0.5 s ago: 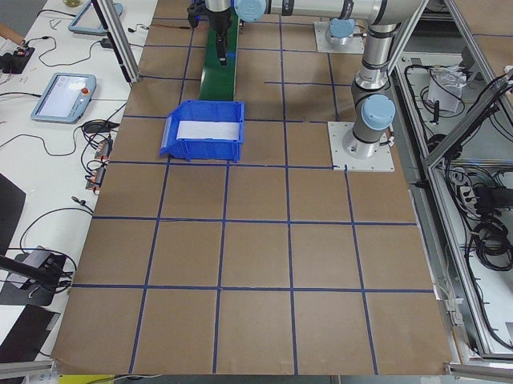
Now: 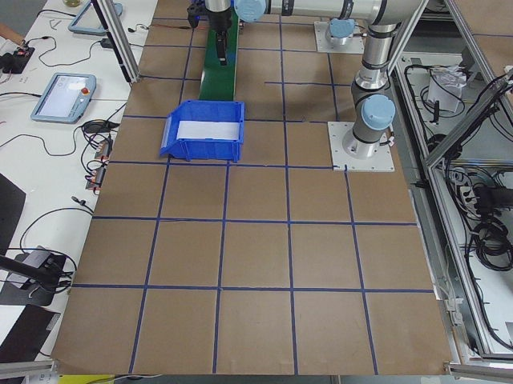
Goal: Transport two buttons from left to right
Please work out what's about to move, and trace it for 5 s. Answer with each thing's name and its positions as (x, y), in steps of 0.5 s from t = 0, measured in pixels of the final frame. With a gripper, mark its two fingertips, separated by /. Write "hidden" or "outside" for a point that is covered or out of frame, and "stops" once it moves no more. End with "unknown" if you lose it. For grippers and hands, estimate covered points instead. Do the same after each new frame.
robot's right gripper: (220, 9)/(212, 9) outside outside outside outside outside outside outside outside outside outside

